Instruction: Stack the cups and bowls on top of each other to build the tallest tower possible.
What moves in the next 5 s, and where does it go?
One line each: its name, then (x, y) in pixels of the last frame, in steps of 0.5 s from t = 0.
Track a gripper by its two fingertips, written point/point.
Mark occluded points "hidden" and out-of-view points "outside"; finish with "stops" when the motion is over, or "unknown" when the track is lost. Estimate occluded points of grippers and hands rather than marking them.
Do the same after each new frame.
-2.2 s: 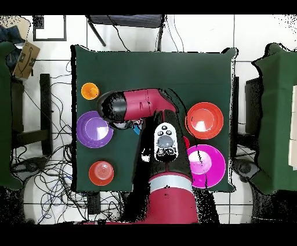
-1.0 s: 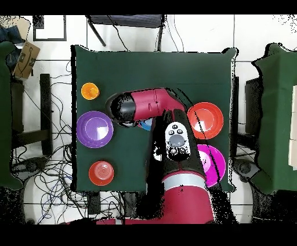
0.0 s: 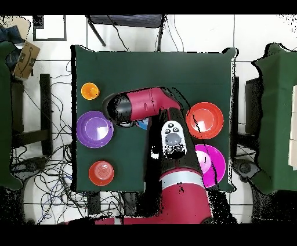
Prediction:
blue cup: (149, 117) (148, 116) (147, 116) (147, 115) (146, 115) (145, 114) (144, 112) hidden hidden hidden hidden
gripper: (139, 110)/(139, 110) (138, 111)/(138, 111) (137, 111)/(137, 111) (137, 110)/(137, 110) (138, 110)/(138, 110) (137, 109)/(137, 109) (134, 107)/(134, 107) stops

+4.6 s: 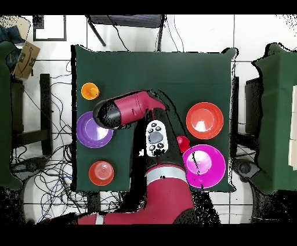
gripper: (132, 108)/(132, 108) (132, 108)/(132, 108) (132, 108)/(132, 108) (132, 108)/(132, 108) (132, 108)/(132, 108) (132, 108)/(132, 108) (132, 108)/(132, 108) (128, 110)/(137, 112) (128, 112)/(137, 114) (130, 114)/(139, 116) (133, 114)/(142, 116)

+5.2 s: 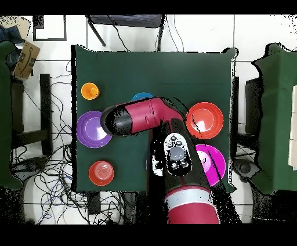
gripper: (133, 112)/(142, 115) (128, 110)/(138, 112) (122, 109)/(132, 111) (119, 110)/(129, 113) (93, 114)/(104, 116) (79, 121)/(89, 122) (88, 117)/(97, 119) (99, 117)/(107, 118) (100, 117)/(109, 119) (99, 116)/(107, 118) (102, 117)/(110, 119)

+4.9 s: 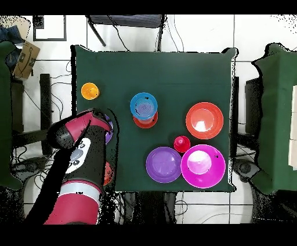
purple bowl: (95, 129) (95, 129) (95, 129) (95, 129) (95, 129) (95, 130) (95, 130) (95, 129) (91, 127) (88, 123) (89, 117)
gripper: (100, 117)/(109, 118) (104, 118)/(112, 119) (104, 120)/(112, 121) (106, 125)/(114, 126) (109, 129)/(116, 130) (110, 129)/(118, 130) (108, 131)/(116, 133) (109, 135)/(114, 136) (107, 131)/(109, 132) (99, 128)/(99, 128) (105, 126)/(105, 126)

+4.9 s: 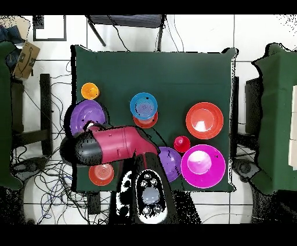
purple bowl: (88, 119) (104, 105) (123, 94) (135, 97) (138, 102) (137, 104) (135, 105) (136, 104) (139, 104) stops
gripper: (105, 126)/(105, 126) (123, 113)/(123, 113) (140, 103)/(140, 103) (154, 104)/(154, 104) (156, 107)/(156, 107) (154, 111)/(154, 111) (152, 111)/(152, 111) (153, 109)/(153, 109) (155, 109)/(155, 109) stops

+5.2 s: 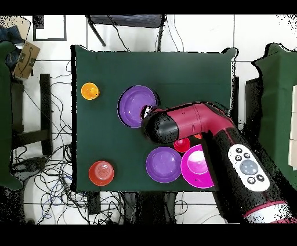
purple bowl: (138, 106) (140, 107) (142, 108) (144, 109) (145, 110) (147, 110) (144, 114) (143, 116) stops
gripper: (155, 110)/(155, 110) (157, 112)/(157, 112) (159, 112)/(159, 112) (160, 114)/(160, 114) (161, 115)/(161, 115) (163, 116)/(163, 116) (162, 117)/(162, 117) (160, 118)/(160, 118) stops

